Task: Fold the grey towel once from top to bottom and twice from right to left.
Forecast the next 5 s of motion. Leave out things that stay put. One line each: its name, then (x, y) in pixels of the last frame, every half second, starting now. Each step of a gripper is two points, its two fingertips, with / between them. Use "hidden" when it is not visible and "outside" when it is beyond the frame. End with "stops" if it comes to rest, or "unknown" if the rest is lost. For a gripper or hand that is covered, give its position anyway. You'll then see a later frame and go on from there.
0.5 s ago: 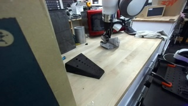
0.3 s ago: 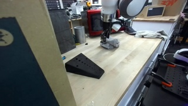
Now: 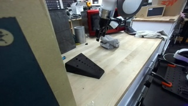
gripper: (103, 37)/(98, 41) (105, 31)/(99, 34) (112, 29)/(110, 30) (111, 35)/(111, 35) (107, 37)/(107, 37) (106, 42)/(106, 42) (105, 44)/(105, 44) (108, 42)/(108, 42) (122, 41)/(122, 41) (132, 45)/(132, 45) (136, 34)/(136, 34)

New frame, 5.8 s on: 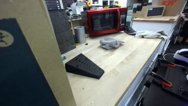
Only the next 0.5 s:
gripper: (139, 11)/(138, 11) (138, 2)/(134, 1)

